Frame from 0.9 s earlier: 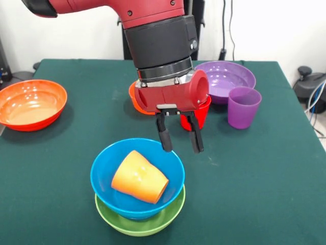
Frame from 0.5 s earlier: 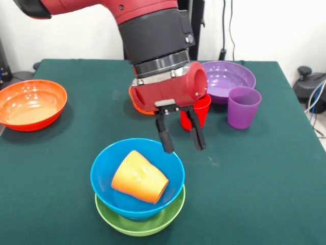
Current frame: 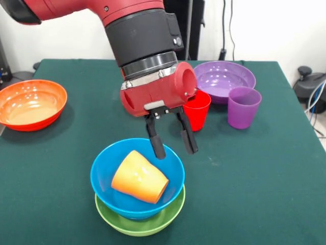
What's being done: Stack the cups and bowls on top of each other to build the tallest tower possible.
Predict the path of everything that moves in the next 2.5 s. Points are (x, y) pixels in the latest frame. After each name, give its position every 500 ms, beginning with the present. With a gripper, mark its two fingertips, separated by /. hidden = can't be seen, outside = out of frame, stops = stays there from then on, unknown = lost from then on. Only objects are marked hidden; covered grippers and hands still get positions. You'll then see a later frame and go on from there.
gripper: (190, 152)/(166, 156) (204, 150)/(180, 155) (213, 144)/(189, 150) (200, 136)/(177, 142) (188, 128)/(166, 135) (194, 125)/(171, 133)

